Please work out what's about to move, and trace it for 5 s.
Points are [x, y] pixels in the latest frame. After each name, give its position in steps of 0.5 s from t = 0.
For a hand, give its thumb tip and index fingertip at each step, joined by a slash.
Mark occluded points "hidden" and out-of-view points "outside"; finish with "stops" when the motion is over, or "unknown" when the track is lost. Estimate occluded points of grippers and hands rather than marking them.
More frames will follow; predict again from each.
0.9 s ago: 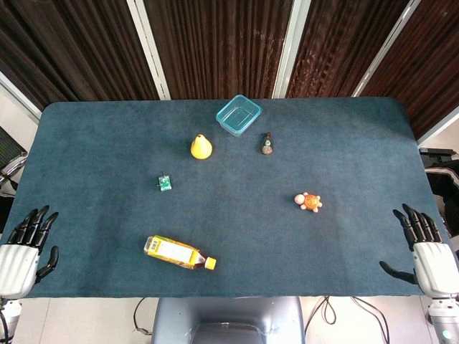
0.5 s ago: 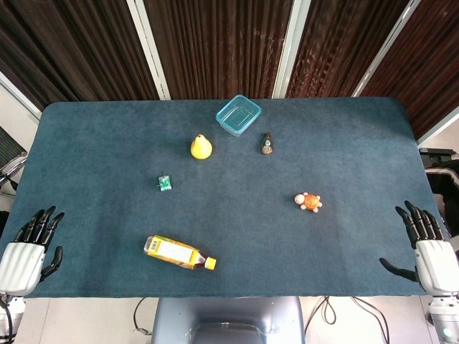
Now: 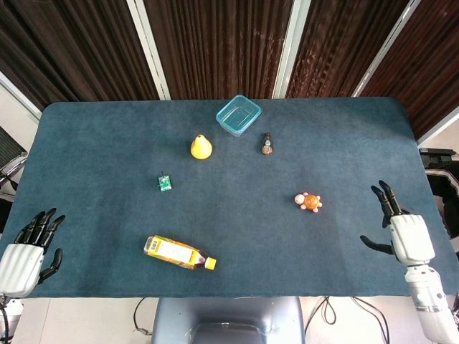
left robot hand: [60, 249]/[65, 216] [51, 249]/[55, 216] [46, 249]/[50, 217] [43, 249]/[47, 217] [42, 250]/[46, 217] [43, 250]/[46, 218] [43, 251]/[47, 218] [45, 251]/[49, 219] stops
right robot hand: [361, 236]/[372, 186] [336, 209]/[338, 188] [323, 210]/[324, 192] [315, 209]/[315, 194] [313, 206]/[314, 195] [316, 206]/[317, 196] [318, 210]/[320, 192] [319, 214]/[321, 191] [317, 211]/[319, 192] [316, 206]/[316, 194] [316, 205]/[316, 196]

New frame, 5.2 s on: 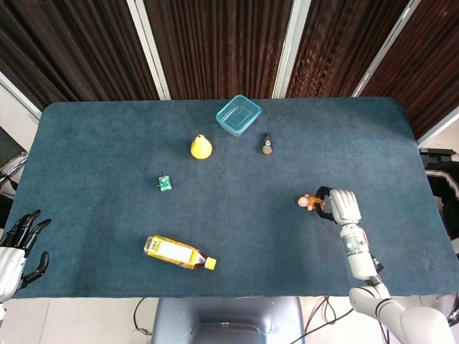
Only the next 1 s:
right robot hand: [316, 204]/[316, 196] [316, 222]/[317, 185] [351, 228]/[354, 188]

